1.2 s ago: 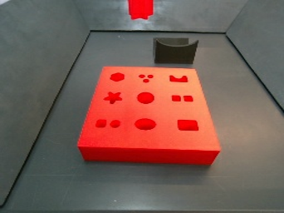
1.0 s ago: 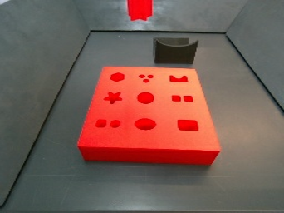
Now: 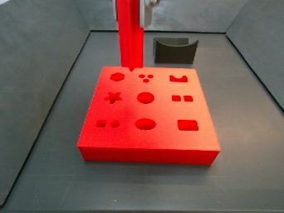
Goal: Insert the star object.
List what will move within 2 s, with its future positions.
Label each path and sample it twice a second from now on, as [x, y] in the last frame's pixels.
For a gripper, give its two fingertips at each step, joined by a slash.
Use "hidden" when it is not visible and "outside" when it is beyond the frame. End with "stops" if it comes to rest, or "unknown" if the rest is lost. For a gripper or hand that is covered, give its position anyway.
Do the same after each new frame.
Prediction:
red star peg: [131, 31] [123, 49] [117, 64] [112, 74] [110, 83]
gripper: [143, 25]/[122, 20] [134, 42]/[116, 35] [128, 60]/[112, 54] [122, 70]/[106, 63] [119, 78]/[104, 71]

